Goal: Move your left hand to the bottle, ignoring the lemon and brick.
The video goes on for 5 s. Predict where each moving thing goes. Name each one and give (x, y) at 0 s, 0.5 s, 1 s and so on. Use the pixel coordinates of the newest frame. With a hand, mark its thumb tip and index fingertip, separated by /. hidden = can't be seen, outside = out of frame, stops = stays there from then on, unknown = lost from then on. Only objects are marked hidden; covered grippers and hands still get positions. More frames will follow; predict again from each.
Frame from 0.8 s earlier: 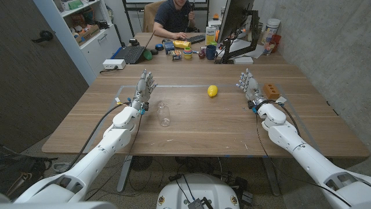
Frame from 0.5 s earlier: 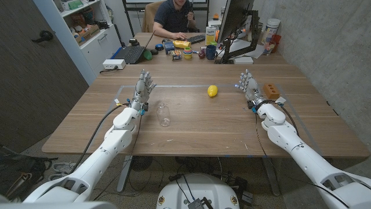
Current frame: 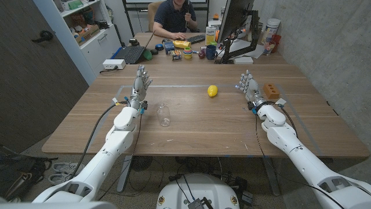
left robot hand: (152, 80)/(140, 66) (147, 65)/(142, 56) (148, 56)/(145, 47) (161, 62)/(153, 42) (177, 77)/(168, 50) (185, 92)/(183, 67) (185, 101)/(186, 78) (185, 109)/(187, 89) (183, 113)/(185, 99) (181, 116)/(184, 105) (180, 117)/(184, 107)

